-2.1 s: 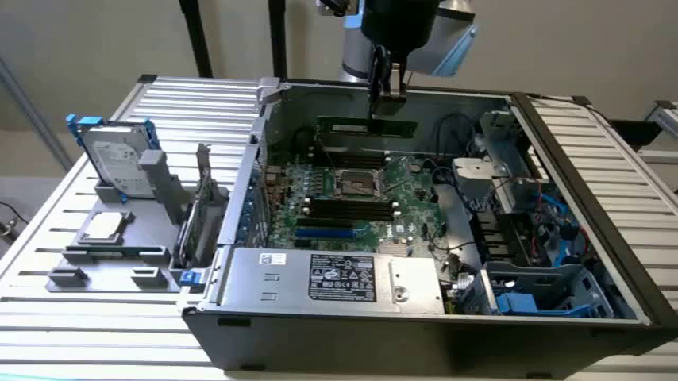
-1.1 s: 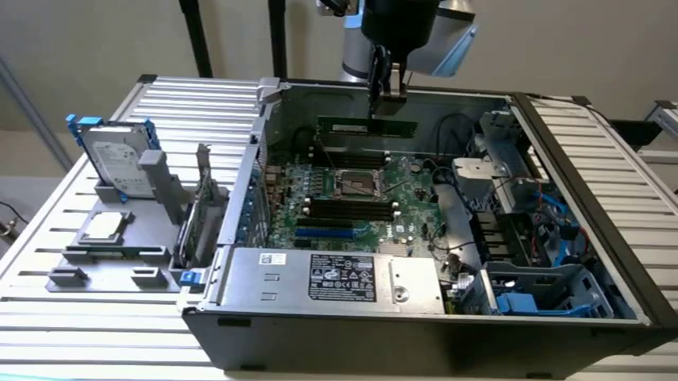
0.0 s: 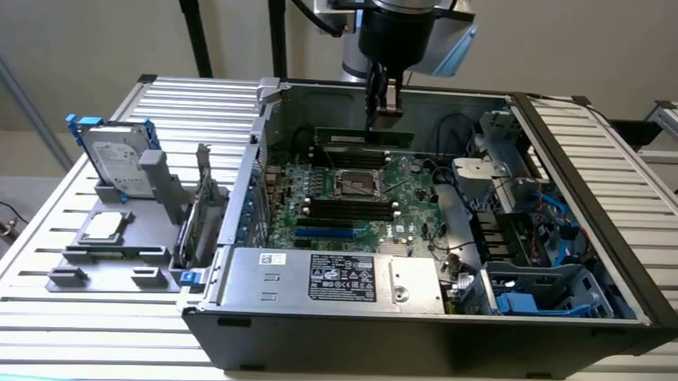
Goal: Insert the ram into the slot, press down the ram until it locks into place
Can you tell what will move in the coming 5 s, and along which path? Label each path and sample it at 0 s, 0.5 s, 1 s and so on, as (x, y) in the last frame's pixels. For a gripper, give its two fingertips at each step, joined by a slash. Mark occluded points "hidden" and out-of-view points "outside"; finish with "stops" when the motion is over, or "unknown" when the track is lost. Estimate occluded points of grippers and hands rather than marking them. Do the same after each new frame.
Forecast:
green RAM stick: (364, 139) (361, 144) (357, 149) (355, 155) (354, 160) (353, 166) (353, 172) (353, 178) (353, 184) (352, 189) (352, 194)
gripper: (374, 131)/(374, 132) (370, 137)/(371, 138) (367, 142)/(367, 143) (364, 147)/(364, 148) (363, 152)/(363, 154) (362, 159)/(362, 160) (361, 165)/(361, 166) (360, 171)/(361, 172) (360, 177)/(360, 178) (359, 182)/(359, 183) (358, 187)/(358, 188)

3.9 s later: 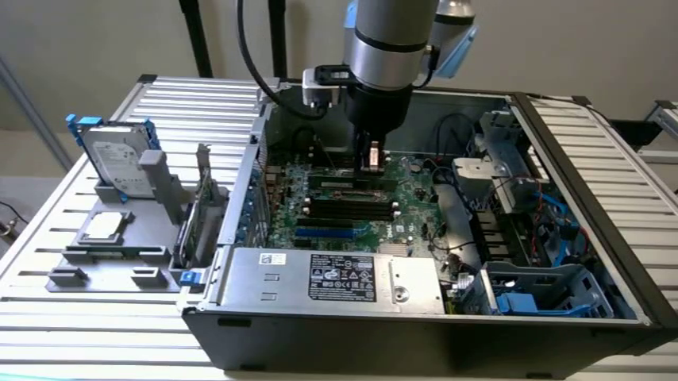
green RAM stick: (353, 183) (352, 188) (352, 193) (351, 197) (351, 202) stops
gripper: (360, 176)/(360, 177) (359, 181)/(359, 182) (358, 186)/(358, 187) (357, 190)/(357, 191) (357, 194)/(357, 195) stops

